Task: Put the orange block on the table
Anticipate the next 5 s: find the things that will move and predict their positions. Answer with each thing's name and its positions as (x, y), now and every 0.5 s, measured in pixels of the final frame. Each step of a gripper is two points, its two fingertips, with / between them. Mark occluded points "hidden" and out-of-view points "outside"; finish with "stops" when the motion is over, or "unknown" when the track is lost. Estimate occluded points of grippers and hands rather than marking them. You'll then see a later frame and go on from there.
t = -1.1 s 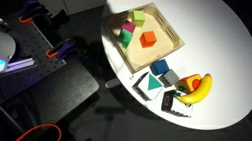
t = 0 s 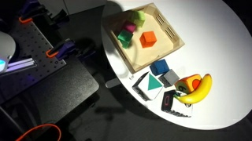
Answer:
gripper: outside outside outside outside (194, 4)/outside (192, 5)/outside (174, 18)/(159, 1) (163, 27)/(152, 12) (158, 36)/(150, 23) (155, 45)/(148, 32) (152, 43)/(147, 36)

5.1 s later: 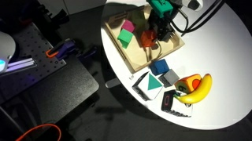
orange block: (149, 38) (155, 25) (153, 10) (147, 4) (142, 0) (134, 2) stops
gripper: (153, 42)/(148, 35) (160, 29)/(154, 22) (158, 12)/(151, 6) outside outside (141, 1)/outside (145, 1)/outside outside outside outside outside

